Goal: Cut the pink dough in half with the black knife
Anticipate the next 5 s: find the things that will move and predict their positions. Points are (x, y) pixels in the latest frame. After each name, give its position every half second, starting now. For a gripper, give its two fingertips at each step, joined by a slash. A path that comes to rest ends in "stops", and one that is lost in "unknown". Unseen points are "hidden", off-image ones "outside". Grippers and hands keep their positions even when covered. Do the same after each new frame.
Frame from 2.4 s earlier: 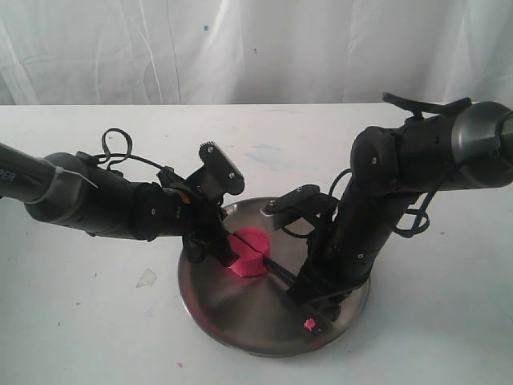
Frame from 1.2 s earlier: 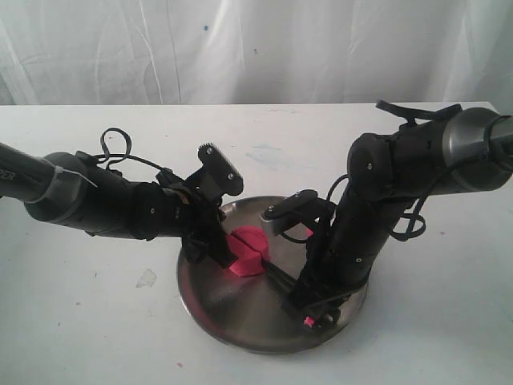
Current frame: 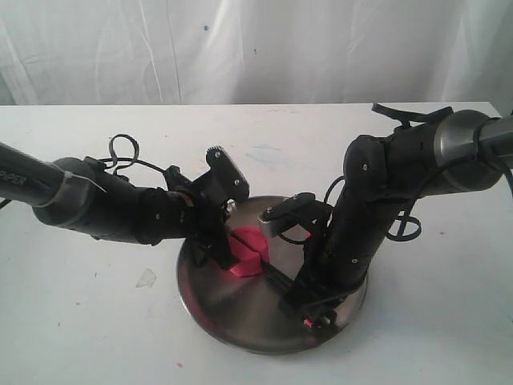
black knife: (271, 269) (271, 269) (271, 269) (271, 269) (269, 269) (263, 276) (283, 259) (276, 244) (264, 219) (306, 190) (317, 215)
pink dough half: (241, 256) (241, 256) (240, 256) (240, 256) (240, 256) (217, 274) stops
pink dough half: (252, 242) (252, 242) (252, 242) (252, 242) (252, 242) (252, 245) (267, 235) stops
robot's left gripper: (225, 214)/(227, 216) (217, 94)/(220, 97) outside (69, 209)/(72, 210) (118, 131)/(120, 131) (112, 129)/(115, 130) stops
robot's right gripper: (305, 319)/(315, 311) (304, 319)/(314, 310) (303, 318)/(313, 310) (303, 318)/(313, 310) (301, 323)/(310, 314) (305, 326)/(315, 315) (326, 308)/(336, 297) (307, 321)/(318, 312) (290, 279)/(301, 269) (346, 228)/(358, 220) (342, 262)/(354, 253)

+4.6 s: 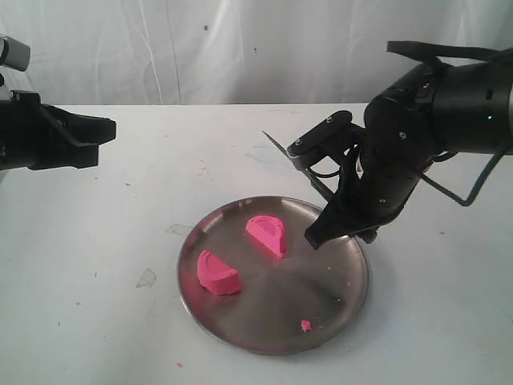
black knife: (317, 184) (317, 222) (312, 231) (311, 233) (308, 234) (308, 234) (307, 236) (305, 240) stops
robot's left gripper: (112, 129)/(115, 130) (112, 129)/(115, 130) (112, 129)/(115, 130) (112, 129)/(115, 130) (113, 129)/(115, 130) (113, 129)/(115, 130) (113, 129)/(115, 130) (113, 129)/(115, 130) (113, 130)/(115, 131) outside outside
robot's right gripper: (345, 232)/(357, 223) (343, 264)/(354, 255) (334, 277)/(346, 270) (332, 278)/(344, 270) (331, 282)/(342, 274) (331, 282)/(342, 274) (327, 284)/(346, 271) (321, 278)/(347, 262) (351, 221)/(377, 205) (445, 95)/(445, 95) outside

